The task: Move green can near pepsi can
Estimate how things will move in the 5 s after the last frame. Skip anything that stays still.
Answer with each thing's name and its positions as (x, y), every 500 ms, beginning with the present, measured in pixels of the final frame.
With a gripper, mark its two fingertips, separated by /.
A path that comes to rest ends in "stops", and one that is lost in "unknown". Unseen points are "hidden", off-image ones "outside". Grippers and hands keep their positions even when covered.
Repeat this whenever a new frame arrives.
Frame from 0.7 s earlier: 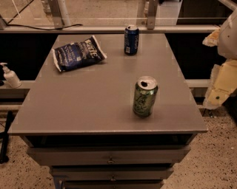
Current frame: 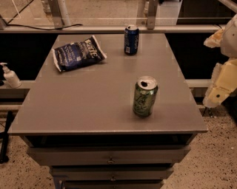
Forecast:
green can: (145, 97) (145, 97) (145, 97) (145, 97) (145, 97) (145, 97) (145, 97) (143, 98) (142, 95) (142, 90) (142, 84)
robot gripper: (205, 44)/(207, 104) (193, 56)/(192, 111) (181, 68)/(177, 117) (173, 72)/(168, 116) (165, 75)/(160, 114) (159, 78)/(153, 114) (153, 79)/(148, 113) (147, 82)/(142, 106) (144, 80)/(139, 100) (143, 74)/(139, 94) (143, 69)/(138, 89)

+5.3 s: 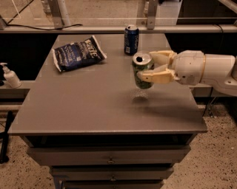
green can: (143, 70) (148, 49) (150, 34) (154, 33) (153, 36) (150, 40) (149, 43) stops
robot gripper: (145, 56)/(139, 75) (150, 35)/(142, 53) (153, 22)/(144, 37) (157, 23)/(148, 36) (156, 26)/(147, 38) (153, 30)/(145, 41) (152, 32)/(143, 42) (152, 34)/(143, 42) (152, 34)/(144, 43) (159, 32)/(140, 50) (162, 33)/(139, 54)

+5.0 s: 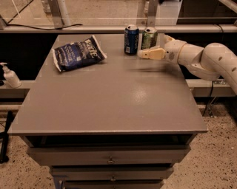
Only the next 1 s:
robot gripper: (162, 33)/(139, 54) (169, 33)/(146, 56) (179, 32)/(153, 56)

